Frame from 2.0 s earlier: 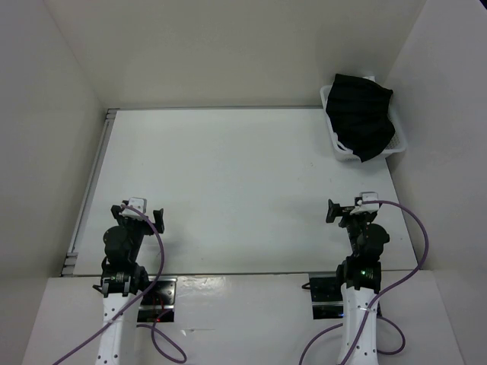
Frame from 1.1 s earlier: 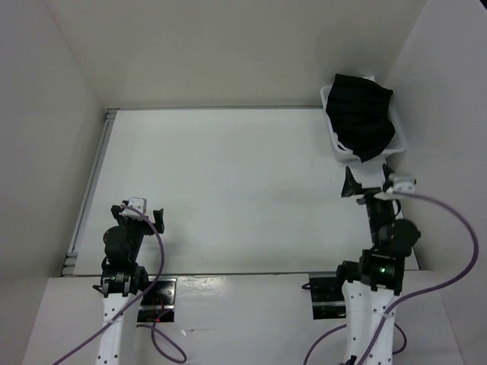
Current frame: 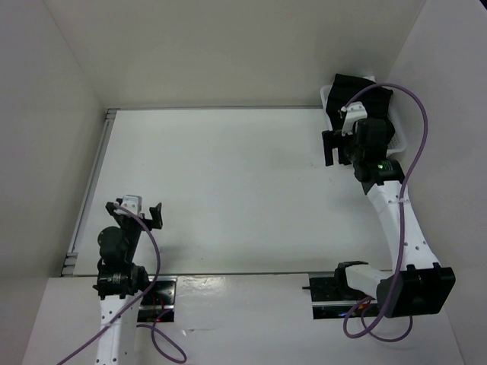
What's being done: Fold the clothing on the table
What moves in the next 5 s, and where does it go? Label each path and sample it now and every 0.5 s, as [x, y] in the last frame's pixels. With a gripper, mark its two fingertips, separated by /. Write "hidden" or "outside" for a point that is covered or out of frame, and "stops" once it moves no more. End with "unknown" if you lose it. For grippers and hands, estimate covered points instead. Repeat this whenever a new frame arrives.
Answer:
black pleated skirt: [360, 115] [360, 115] [360, 115] [360, 115] [360, 113] [355, 96] [279, 119] [250, 163] stops
robot's left gripper: [134, 199]/[160, 202] [94, 137]/[128, 138] [101, 140]/[129, 140] [99, 158]/[128, 156] [103, 166]/[131, 164] [103, 166]/[131, 164] [105, 166]/[133, 165] [111, 176]/[137, 176] [108, 182]/[135, 182] [107, 187]/[134, 186] [106, 186]/[134, 186]
robot's right gripper: [327, 151]/[354, 145] [323, 128]/[349, 123] [337, 129]/[363, 126] [350, 129]/[375, 130] [361, 130]/[361, 130] [377, 82]/[377, 82] [298, 96]/[309, 89] [281, 137]/[301, 124] [221, 193]/[228, 171] [223, 213]/[228, 192] [221, 207]/[228, 187]

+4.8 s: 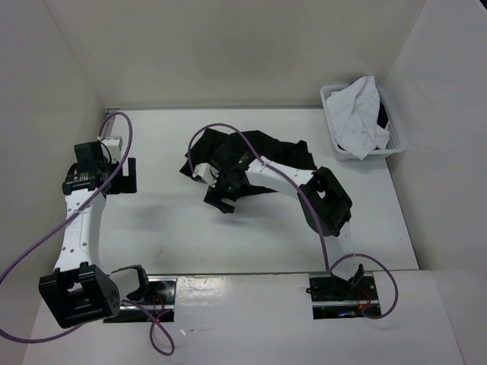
black pleated skirt: [250, 163] [250, 163] [247, 162] [202, 184] [217, 188] [229, 178] [233, 157] [234, 144] [225, 183] [225, 208] [232, 186]
robot's left gripper: [106, 186]/[134, 186] [104, 187]/[132, 186] [104, 188]/[132, 187] [107, 187]/[134, 187] [121, 180]/[147, 182] [146, 178]/[146, 178] [152, 145]/[152, 145] [145, 120]/[145, 120] [136, 138]/[136, 138] [164, 163]/[164, 163] [165, 129]/[185, 135]
robot's right gripper: [223, 212]/[229, 192] [220, 204]/[226, 188] [219, 176]/[219, 176] [183, 156]/[183, 156] [240, 122]/[240, 122] [241, 134]/[241, 134] [256, 118]/[256, 118] [279, 102]/[279, 102] [283, 127]/[283, 127] [266, 151]/[266, 151] [271, 132]/[279, 126]

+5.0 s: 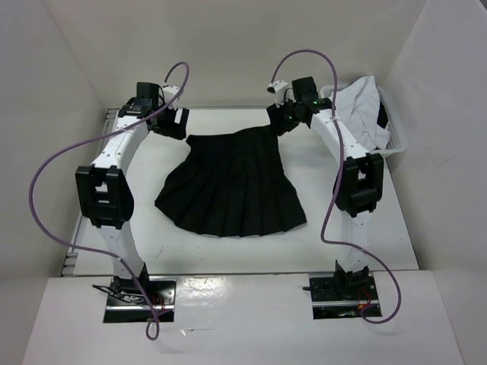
robot's left gripper: [165, 129]/[185, 135] [157, 129]/[180, 133] [168, 172]/[182, 175] [178, 184]/[178, 184] [170, 193]/[180, 195] [175, 174]/[184, 176] [182, 178]/[188, 179] [185, 178]/[187, 178] [186, 178]/[187, 178] [187, 178]/[188, 178] [176, 153]/[187, 155]
robot's right gripper: [271, 132]/[280, 126] [269, 110]/[289, 102] [253, 151]/[268, 140] [260, 152]/[276, 142] [260, 152]/[275, 142] [258, 147]/[270, 139] [259, 150]/[269, 143] [264, 150]/[265, 149] [275, 147]/[275, 147] [282, 145]/[283, 144] [283, 128]/[289, 125]

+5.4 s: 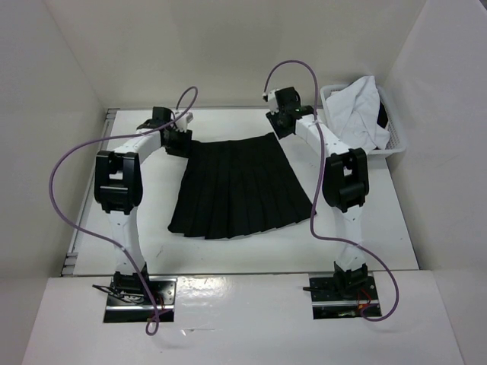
black pleated skirt: [239, 189] [239, 189] [239, 189] [239, 189] [239, 189] [239, 189] [240, 188] [244, 186] [247, 184] [253, 181] [253, 181]
robot's left gripper: [186, 155]/[194, 157] [192, 154]/[199, 156] [188, 148]/[200, 151] [195, 149]/[196, 150] [195, 151]/[195, 151] [196, 151]/[196, 151] [196, 151]/[196, 151] [197, 150]/[197, 150] [192, 150]/[192, 150] [159, 130]/[171, 131] [189, 147]/[207, 150]
robot's right gripper: [279, 134]/[285, 131] [274, 134]/[279, 131] [273, 133]/[278, 130] [273, 133]/[278, 130] [271, 139]/[276, 136] [271, 140]/[272, 139] [276, 139]/[276, 139] [283, 138]/[283, 138] [287, 138]/[287, 138] [300, 125]/[316, 119] [248, 134]/[266, 125]

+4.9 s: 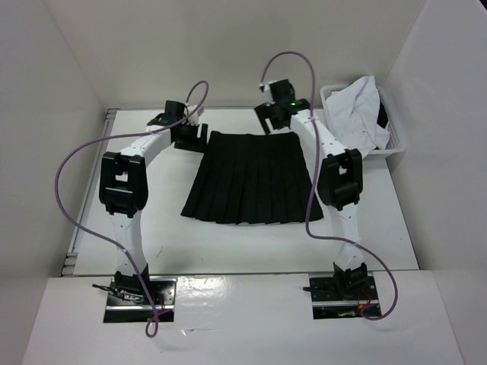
black pleated skirt: [253, 181] [253, 181] [253, 180] [253, 181] [251, 187] [251, 198] stops
robot's left gripper: [191, 148]/[207, 151] [140, 144]/[163, 142] [125, 173]/[148, 169] [122, 172]/[146, 168] [122, 172]/[146, 169] [125, 171]/[149, 168] [160, 161]/[173, 159] [196, 165]/[205, 164] [196, 156]/[203, 156] [197, 157]/[203, 157] [199, 161]/[202, 161]
robot's right gripper: [266, 130]/[285, 121] [238, 145]/[258, 138] [248, 153]/[268, 150] [248, 153]/[268, 150] [247, 161]/[267, 155] [239, 171]/[258, 163] [265, 141]/[285, 134] [284, 150]/[304, 143] [282, 150]/[301, 143] [286, 139]/[304, 134] [283, 134]/[300, 131]

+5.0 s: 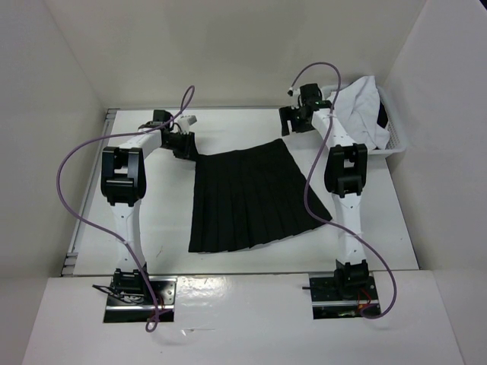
black pleated skirt: [253, 198] [253, 198] [252, 199] [252, 200] [248, 192] [247, 170] [247, 161] [247, 167] [247, 172] [248, 176] [252, 177]
robot's left gripper: [199, 161]/[201, 161] [197, 161]/[200, 162] [197, 162]/[199, 162] [197, 162]/[198, 162] [197, 152]/[197, 152] [202, 126]/[202, 126] [192, 104]/[192, 104] [187, 143]/[187, 143] [187, 159]/[187, 159] [189, 171]/[189, 171] [187, 174]/[187, 174]
robot's right gripper: [282, 135]/[299, 132] [276, 143]/[291, 140] [276, 143]/[284, 141] [275, 145]/[277, 144] [277, 145]/[277, 145] [286, 132]/[286, 132] [293, 96]/[293, 96] [289, 128]/[289, 128] [290, 138]/[290, 138] [290, 145]/[290, 145] [300, 136]/[300, 136]

